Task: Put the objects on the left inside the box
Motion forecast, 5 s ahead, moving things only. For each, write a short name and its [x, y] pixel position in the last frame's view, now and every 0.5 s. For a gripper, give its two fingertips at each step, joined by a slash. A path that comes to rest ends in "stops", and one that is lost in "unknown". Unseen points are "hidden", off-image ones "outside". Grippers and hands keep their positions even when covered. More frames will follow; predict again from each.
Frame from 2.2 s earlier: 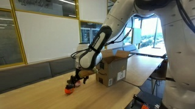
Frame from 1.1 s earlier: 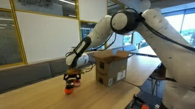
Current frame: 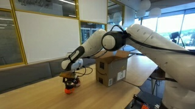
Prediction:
orange and black plush toy: [69, 89] [69, 89] [68, 90] [68, 87] [67, 75] [72, 60] [82, 46] [93, 45] [103, 43] [110, 46] [110, 55]
gripper: [75, 87]/[67, 86] [75, 89]/[67, 88] [73, 90]/[68, 90] [72, 88]/[67, 88] [71, 76]/[66, 75] [76, 61]/[70, 60] [86, 45]/[81, 44] [102, 33]/[97, 32] [111, 36]/[106, 35] [113, 46]/[108, 45] [113, 55]/[109, 55]

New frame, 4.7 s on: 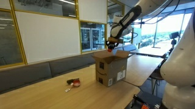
orange and black plush toy: [110, 49] [110, 58] hidden hidden hidden hidden hidden hidden hidden hidden hidden
gripper: [113, 49]/[109, 48] [113, 58]/[109, 57] [114, 59]/[108, 58] [113, 57]/[106, 56] [106, 52]/[98, 52] [96, 56]/[88, 56] [91, 65]/[83, 66] [91, 75]/[83, 77] [88, 80]/[80, 82] [84, 82]/[76, 85] [78, 79]/[70, 82]

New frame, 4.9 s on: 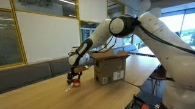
red plush radish with green leaves: [74, 82] [74, 82] [74, 82] [73, 81] [72, 73] [71, 63] [75, 52] [88, 39] [99, 39] [104, 47] [104, 56]
gripper: [79, 79]/[72, 82] [78, 79]/[71, 83] [80, 81]/[74, 85] [78, 81]/[75, 83] [75, 79]/[73, 79] [73, 66]/[71, 66] [77, 50]/[75, 51] [91, 37]/[89, 37] [104, 38]/[102, 39] [108, 48]/[106, 48] [108, 57]/[107, 57]

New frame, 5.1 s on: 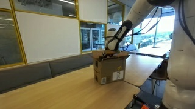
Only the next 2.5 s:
gripper: [108, 59]/[107, 59] [110, 61]/[104, 61] [110, 57]/[103, 57] [112, 49]/[104, 50] [120, 44]/[112, 46] [133, 50]/[126, 51]

